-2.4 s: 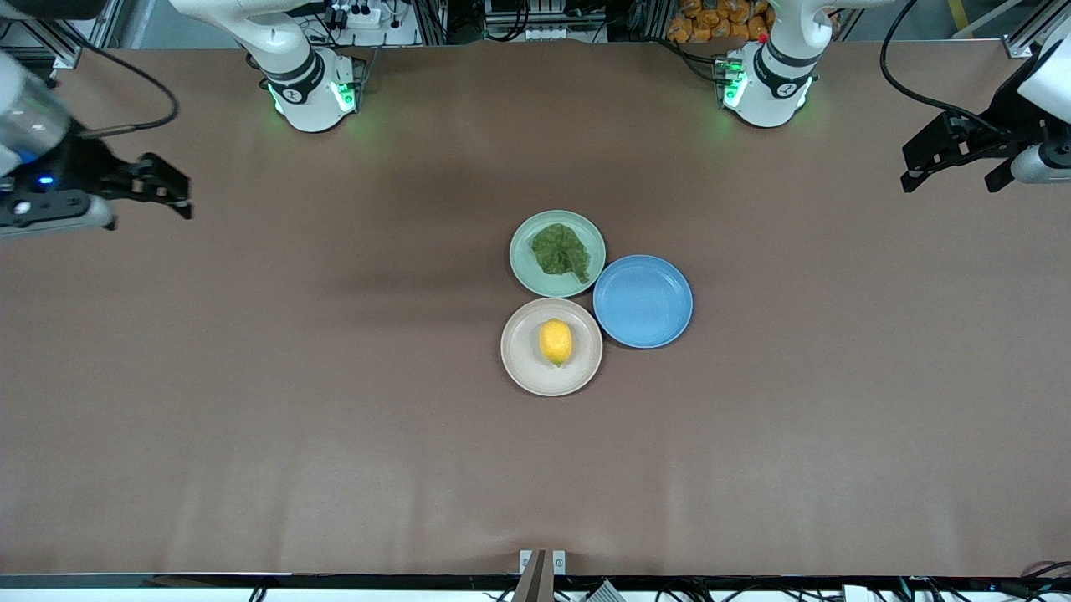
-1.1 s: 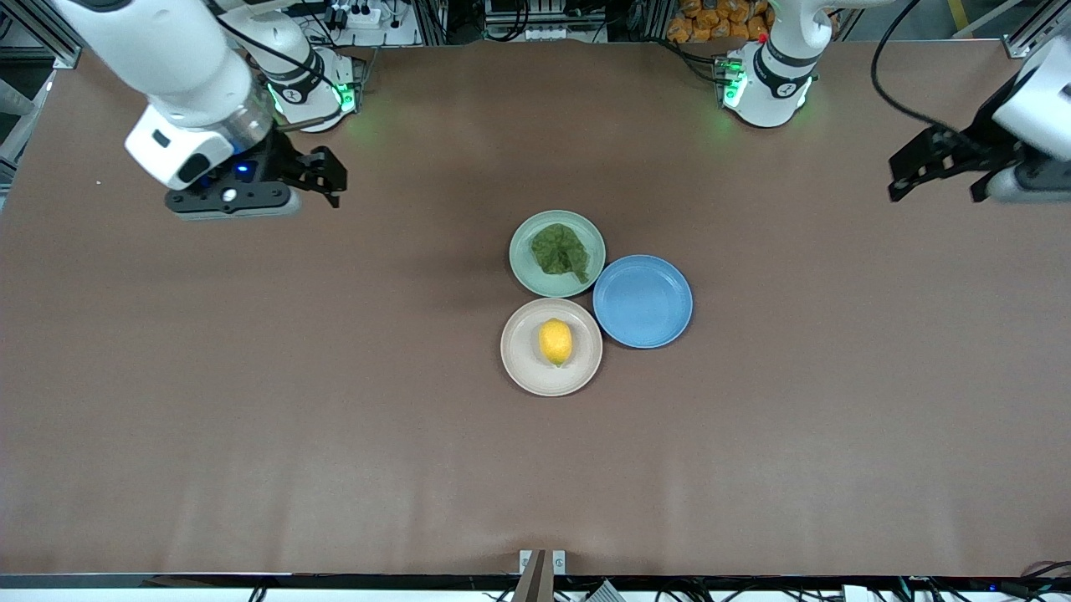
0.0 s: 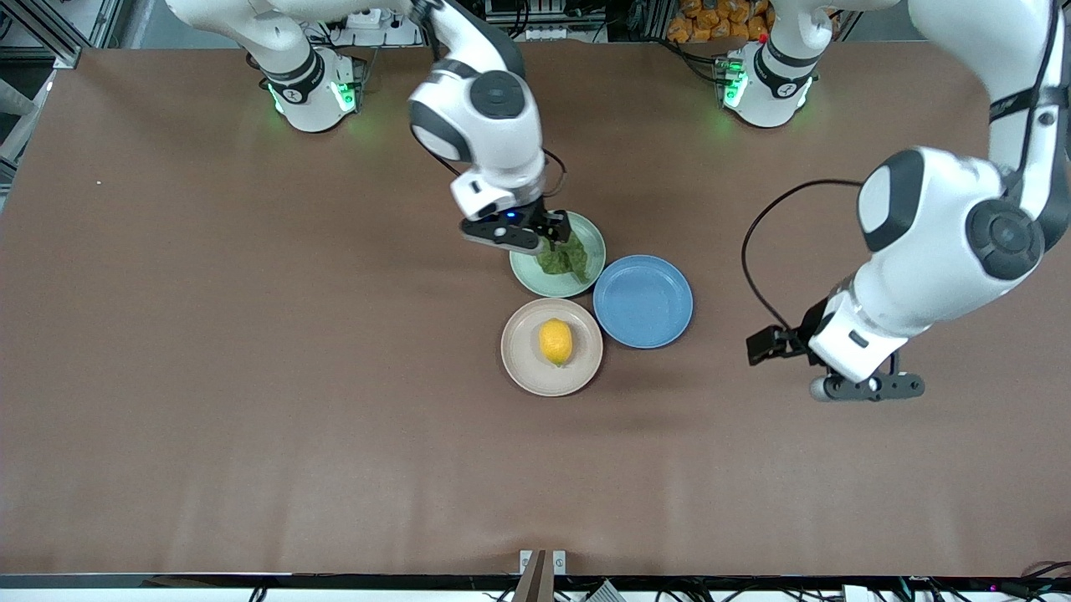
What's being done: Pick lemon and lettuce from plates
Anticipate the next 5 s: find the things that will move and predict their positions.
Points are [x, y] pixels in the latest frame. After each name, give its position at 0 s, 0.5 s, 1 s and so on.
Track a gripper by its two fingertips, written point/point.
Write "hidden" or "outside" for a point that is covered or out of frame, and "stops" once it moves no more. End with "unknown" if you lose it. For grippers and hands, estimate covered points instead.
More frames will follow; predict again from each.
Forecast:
green lettuce leaf: [561, 251] [561, 251] [561, 251] [562, 259] [546, 252] [450, 245] [304, 278] [206, 313] [234, 363] [252, 379] [253, 385]
yellow lemon: [556, 341] [556, 341] [556, 341] [556, 346] [556, 346] [556, 346] [556, 346] [556, 346] [556, 346] [557, 353] [608, 365]
robot's left gripper: [751, 362]/[806, 361] [731, 388]/[782, 385] [691, 400]/[740, 393] [679, 406]/[726, 397] [647, 406]/[693, 394] [589, 389]/[634, 379] [553, 364]/[597, 359] [536, 348]/[579, 345] [539, 348]/[574, 344] [540, 355]/[570, 350] [593, 371]/[625, 363]
robot's right gripper: [506, 236]/[552, 247] [536, 243]/[576, 254] [545, 257]/[580, 267] [565, 272]/[569, 274] [551, 262]/[552, 263] [472, 238]/[474, 238] [306, 285]/[308, 285] [201, 324]/[203, 324] [237, 373]/[239, 373] [249, 390]/[259, 389] [226, 383]/[270, 381]

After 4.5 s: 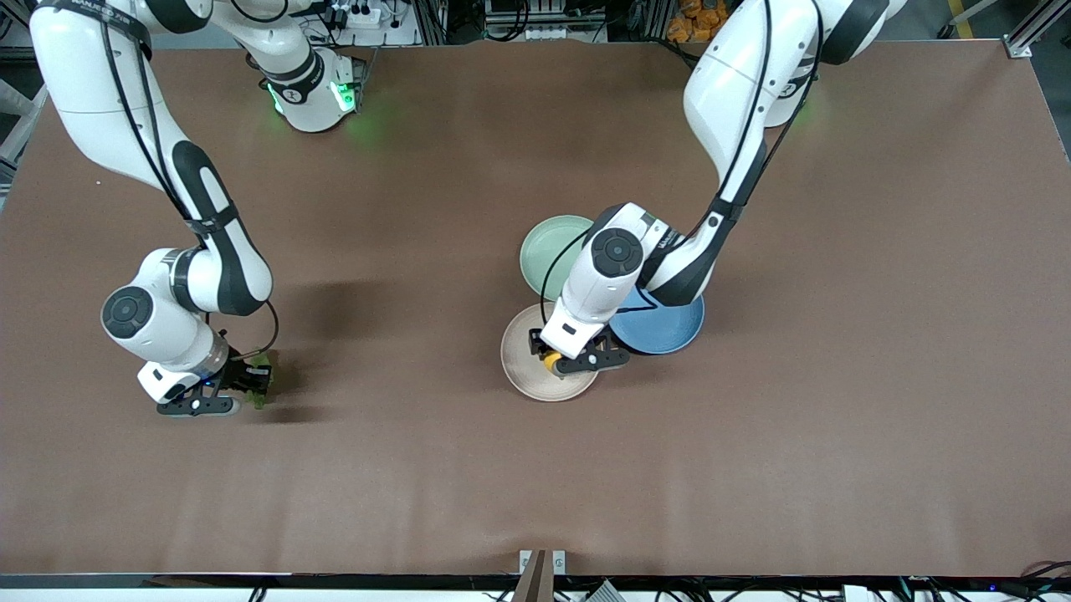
yellow lemon: [557, 353] [612, 365] [697, 369] [777, 369] [796, 365] stops
robot's left gripper: [541, 355]/[570, 351] [597, 372]/[629, 364] [684, 372]/[717, 365] [761, 371]/[794, 368] [783, 366]/[814, 364] [774, 363]/[817, 359] [795, 370]/[841, 364] [810, 333]/[859, 325] [811, 275]/[864, 269] [846, 249]/[909, 243] [864, 217]/[936, 212]
robot's right gripper: [249, 390]/[261, 390] [224, 382]/[269, 379] [166, 351]/[222, 349] [73, 282]/[140, 280] [21, 244]/[94, 242] [26, 240]/[98, 237] [16, 232]/[88, 230] [29, 215]/[101, 212] [44, 199]/[116, 193] [50, 202]/[122, 196] [51, 204]/[123, 198]

